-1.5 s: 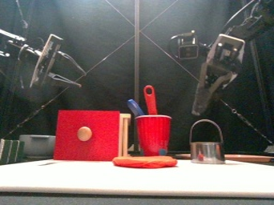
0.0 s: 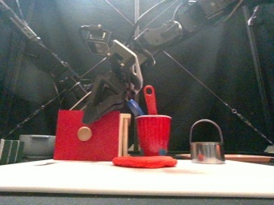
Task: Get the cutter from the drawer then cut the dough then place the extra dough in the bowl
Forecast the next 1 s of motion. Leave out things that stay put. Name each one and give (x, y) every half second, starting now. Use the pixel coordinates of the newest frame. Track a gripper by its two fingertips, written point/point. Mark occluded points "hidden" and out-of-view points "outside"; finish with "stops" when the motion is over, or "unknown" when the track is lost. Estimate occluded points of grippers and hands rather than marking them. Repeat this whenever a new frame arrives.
red drawer with wooden knob: (92, 135) (98, 136) (101, 136)
right gripper: (84, 122)/(87, 124) (83, 124)/(86, 125) (79, 132)/(81, 133)

